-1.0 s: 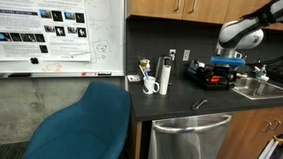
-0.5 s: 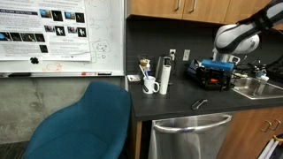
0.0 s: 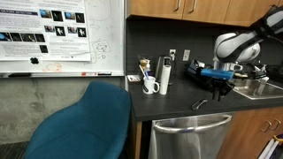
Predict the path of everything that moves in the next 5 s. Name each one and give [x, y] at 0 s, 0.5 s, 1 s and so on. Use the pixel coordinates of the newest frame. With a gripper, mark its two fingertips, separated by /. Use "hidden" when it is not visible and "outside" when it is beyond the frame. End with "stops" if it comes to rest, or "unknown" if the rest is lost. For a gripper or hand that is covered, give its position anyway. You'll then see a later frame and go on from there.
black and silver utensil: [199, 104] [199, 104] [199, 104] [199, 104] [198, 103] [197, 103] [197, 102] [197, 102] [196, 102] [196, 102] [195, 101]
gripper: [219, 101]/[213, 100] [212, 104]/[212, 103] [207, 106]/[207, 106] [203, 104]/[203, 104] [201, 103]/[201, 103] [195, 100]/[195, 100] [194, 97]/[194, 97] [200, 97]/[200, 97] [207, 102]/[207, 102] [205, 104]/[205, 104] [202, 104]/[202, 104]

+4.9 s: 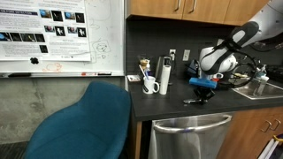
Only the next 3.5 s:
black and silver utensil: [195, 102] [193, 98] [196, 96] [199, 95] stops
gripper: [203, 104]/[203, 104] [197, 101]/[196, 101] [199, 97]/[199, 97] [202, 96]/[201, 96] [209, 94]/[201, 93] [228, 85]/[211, 87] [237, 81]/[223, 85] [235, 79]/[225, 83]

